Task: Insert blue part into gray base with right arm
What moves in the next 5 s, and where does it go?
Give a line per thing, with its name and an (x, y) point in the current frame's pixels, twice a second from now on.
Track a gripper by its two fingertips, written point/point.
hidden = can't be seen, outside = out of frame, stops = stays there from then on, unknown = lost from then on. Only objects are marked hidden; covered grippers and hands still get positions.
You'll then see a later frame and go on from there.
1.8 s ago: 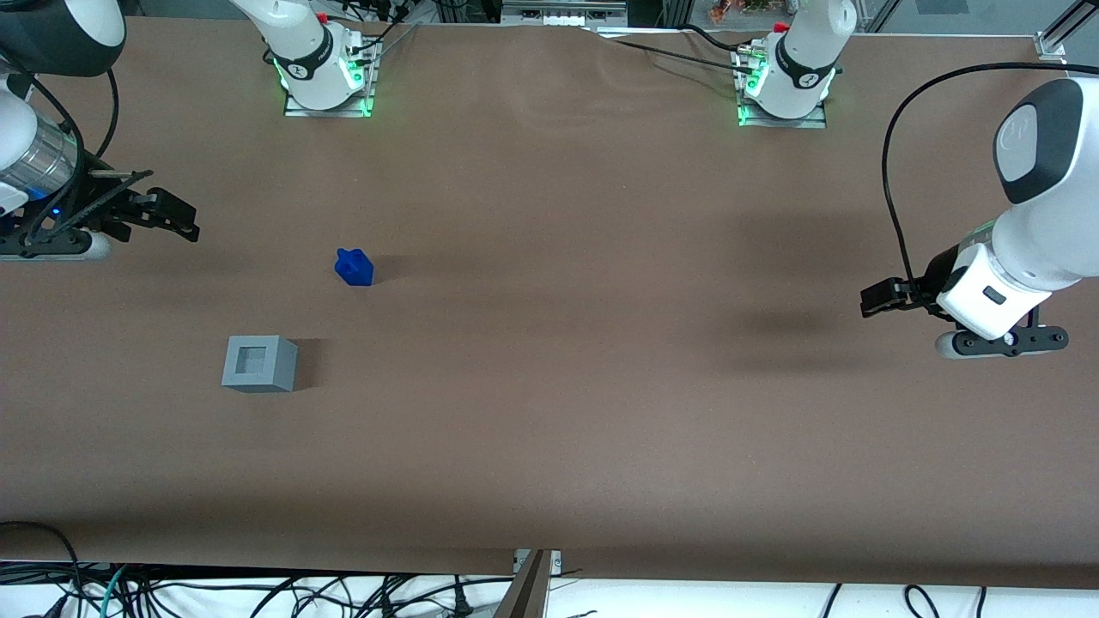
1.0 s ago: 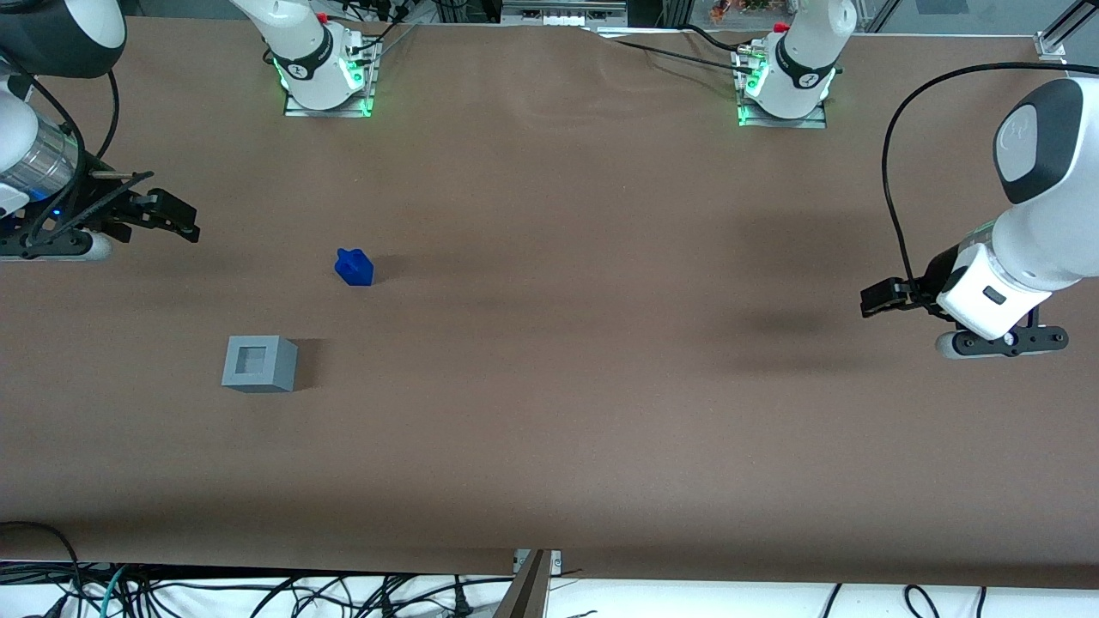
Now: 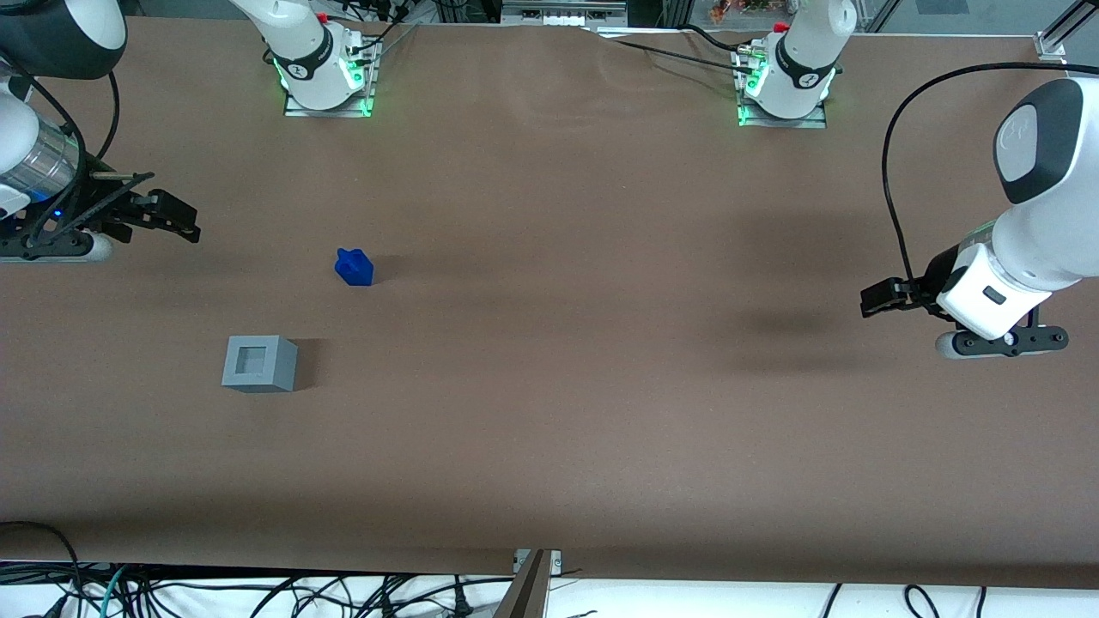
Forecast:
blue part: (354, 268) (354, 268) (354, 268) (354, 268) (354, 268) (354, 268) (354, 268) (354, 268) (341, 270) (306, 278) (270, 285)
gripper: (132, 238)/(194, 238) (136, 239)/(198, 238) (206, 252)/(264, 244) (281, 262)/(334, 256) (308, 267)/(355, 266) (322, 265)/(368, 263) (328, 270)/(373, 267) (337, 271)/(367, 269) (340, 273)/(364, 272) (312, 265)/(339, 264) (266, 277)/(297, 277)

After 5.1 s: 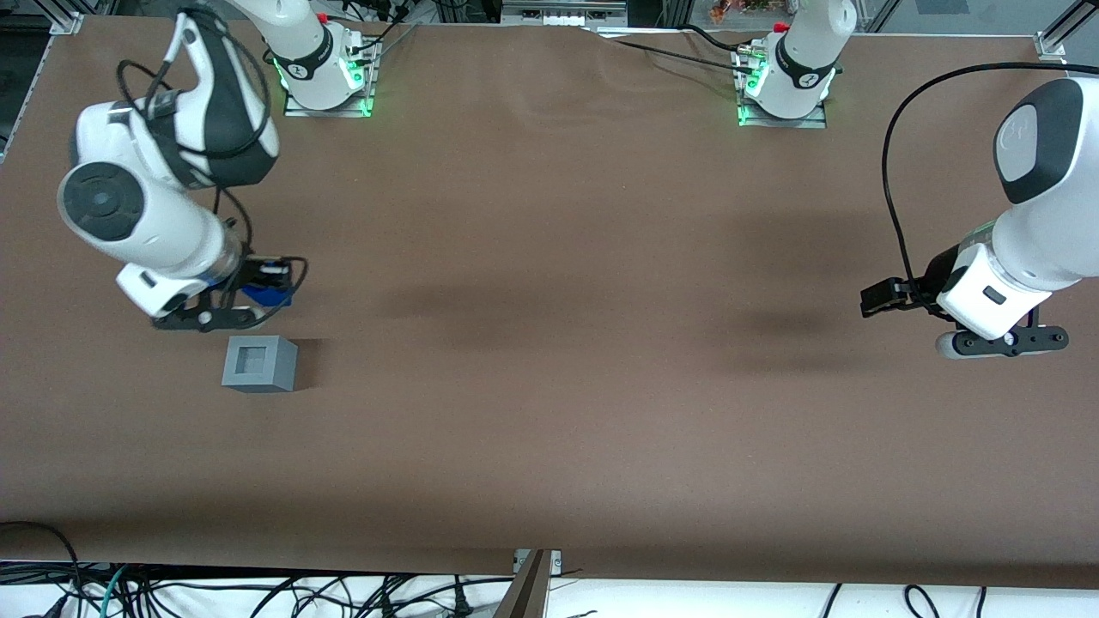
blue part: (263, 287) (235, 325) (235, 341) (239, 350) stops
gripper: (251, 287)/(282, 287) (216, 326)/(245, 327) (226, 347)/(253, 347) (222, 353)/(250, 351) stops

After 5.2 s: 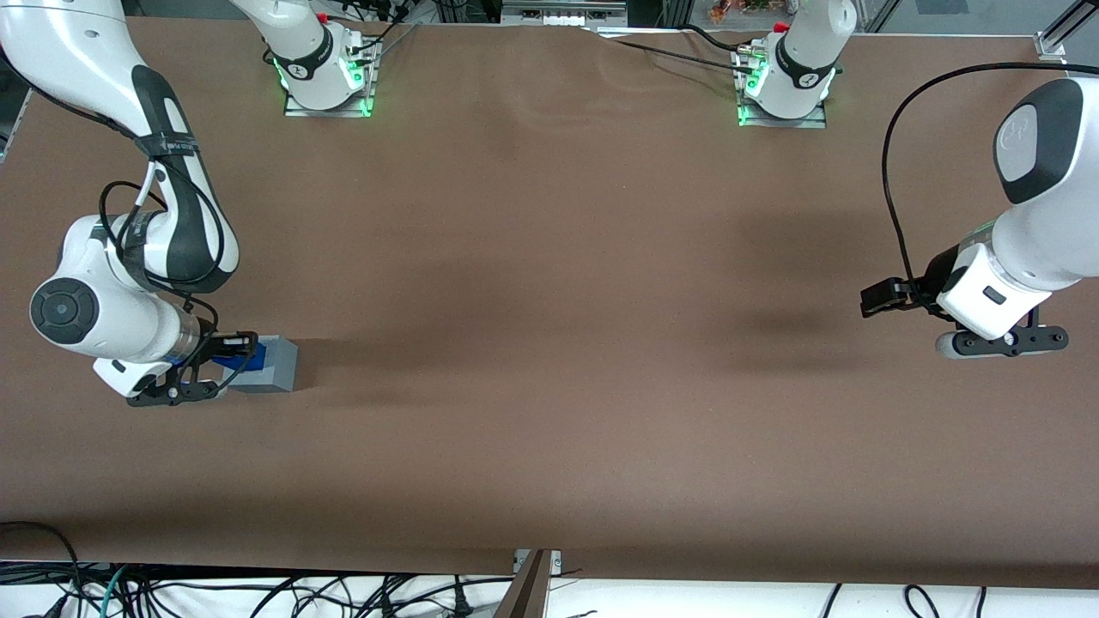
gripper: (225, 357)/(252, 354) (225, 358)/(252, 355) (226, 360)/(253, 357) (226, 360)/(253, 357) (226, 360)/(253, 357) (226, 359)/(253, 357) (231, 357)/(258, 355) (231, 357)/(259, 355) (211, 361)/(262, 357) (150, 319)/(210, 315) (89, 235)/(156, 234)

